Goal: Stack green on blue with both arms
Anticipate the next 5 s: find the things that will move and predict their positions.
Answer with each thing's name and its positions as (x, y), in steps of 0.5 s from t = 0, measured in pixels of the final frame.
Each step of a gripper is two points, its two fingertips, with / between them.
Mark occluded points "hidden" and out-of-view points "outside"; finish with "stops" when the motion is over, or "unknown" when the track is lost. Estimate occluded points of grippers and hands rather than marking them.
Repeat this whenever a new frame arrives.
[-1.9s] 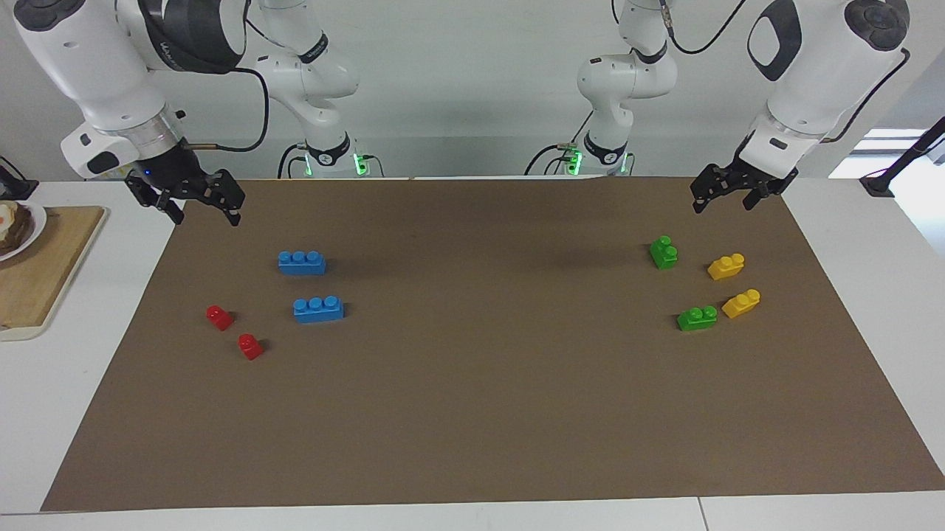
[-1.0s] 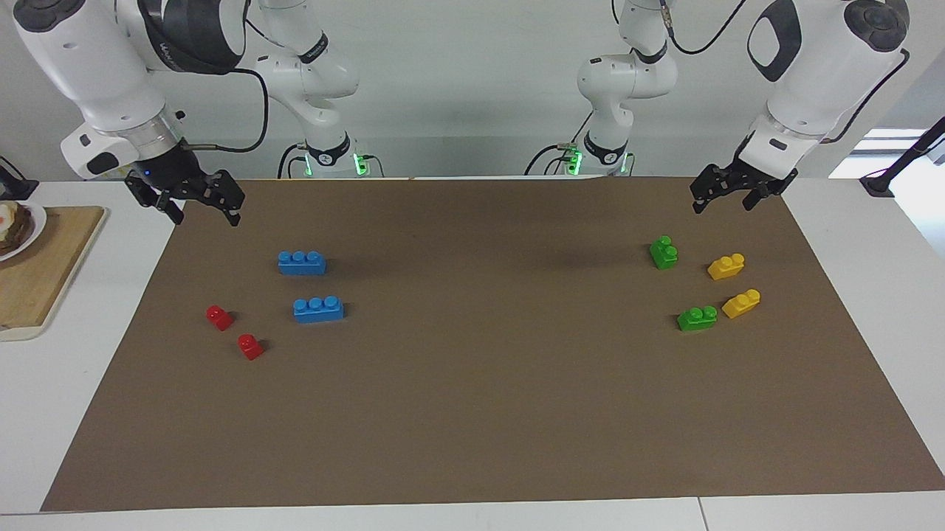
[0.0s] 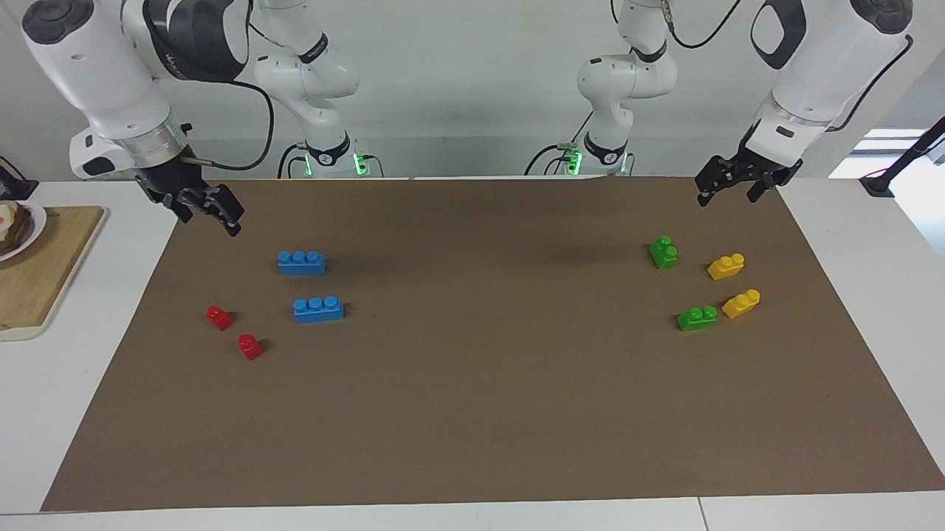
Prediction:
blue brick: (317, 310) (317, 310) (317, 310) (317, 310) (317, 310) (317, 310) (317, 310) (317, 310) (318, 312) (319, 313) (338, 317)
green brick: (663, 252) (663, 252) (663, 252) (663, 252) (663, 252) (663, 252) (663, 253) (664, 254) (664, 255) (662, 255) (682, 254)
robot's left gripper: (706, 202)/(750, 198) (710, 209)/(753, 203) (699, 224)/(738, 217) (681, 238)/(716, 231) (669, 239)/(703, 232) (661, 251)/(694, 243) (649, 259)/(682, 252) (648, 260)/(680, 253) (649, 260)/(678, 254) (656, 260)/(668, 258) (676, 258)/(689, 255)
robot's right gripper: (195, 219)/(236, 236) (235, 237)/(251, 268) (265, 268)/(266, 303) (284, 279)/(286, 317) (292, 280)/(294, 318) (297, 286)/(297, 323) (300, 291)/(298, 328) (305, 295)/(302, 331) (310, 301)/(308, 328) (312, 309)/(310, 323) (325, 313)/(325, 327)

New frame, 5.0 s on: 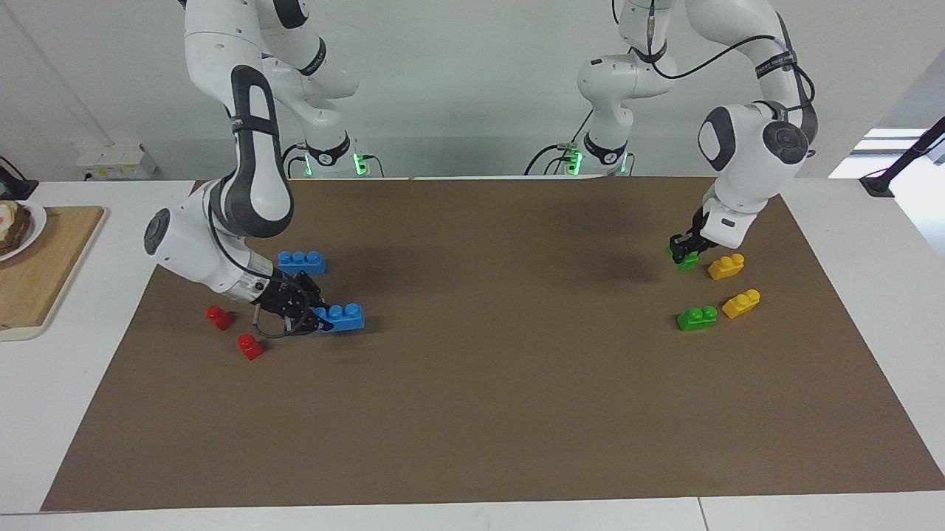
blue brick: (340, 317) (399, 311) (458, 303) (486, 306) (502, 301) stops
green brick: (684, 254) (671, 259) (659, 255) (611, 254) (589, 263) (577, 268) (554, 275) (533, 279) (519, 284) (516, 288) (515, 291)
robot's left gripper: (677, 259)/(690, 256) (667, 268)/(679, 263) (636, 262)/(645, 253) (610, 263)/(615, 252) (594, 276)/(592, 263) (585, 277)/(580, 264) (565, 283)/(560, 270) (532, 283)/(529, 271) (527, 293)/(524, 281) (525, 298)/(522, 285) (521, 300)/(521, 288)
robot's right gripper: (329, 314)/(328, 327) (410, 305)/(410, 319) (464, 300)/(465, 312) (480, 302)/(480, 314) (497, 295)/(498, 306) stops

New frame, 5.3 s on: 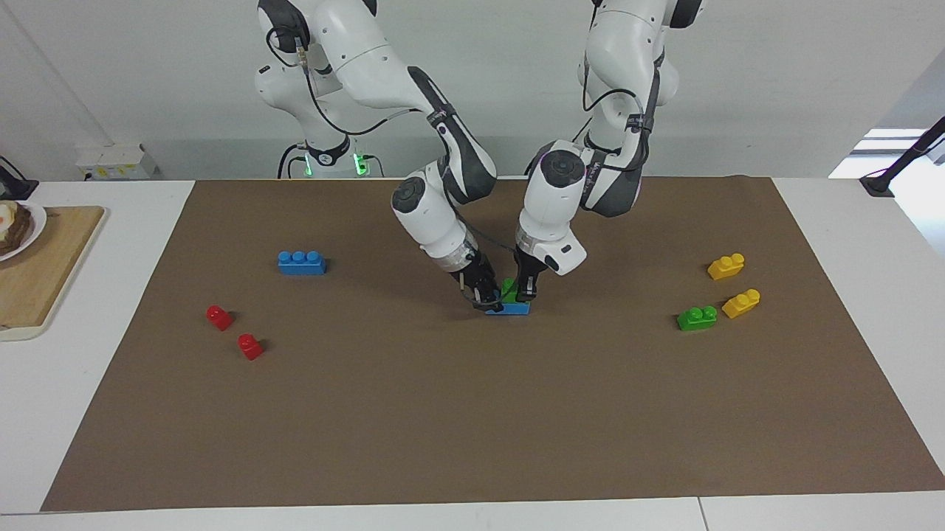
robot's left gripper: (521, 301)/(521, 289) (521, 304)/(521, 284) (541, 308)/(541, 274) (610, 288)/(620, 256) (682, 257)/(709, 236) (698, 222)/(736, 208) (705, 215)/(746, 204) (700, 218)/(741, 208) (700, 216)/(742, 206) (705, 212)/(747, 202) (701, 205)/(744, 197)
robot's right gripper: (499, 298)/(500, 310) (499, 297)/(499, 311) (495, 288)/(494, 320) (483, 294)/(479, 327) (441, 285)/(436, 322) (368, 277)/(378, 307) (290, 264)/(320, 282) (232, 229)/(280, 233) (219, 218)/(271, 219) (214, 217)/(266, 219) (209, 216)/(261, 220)

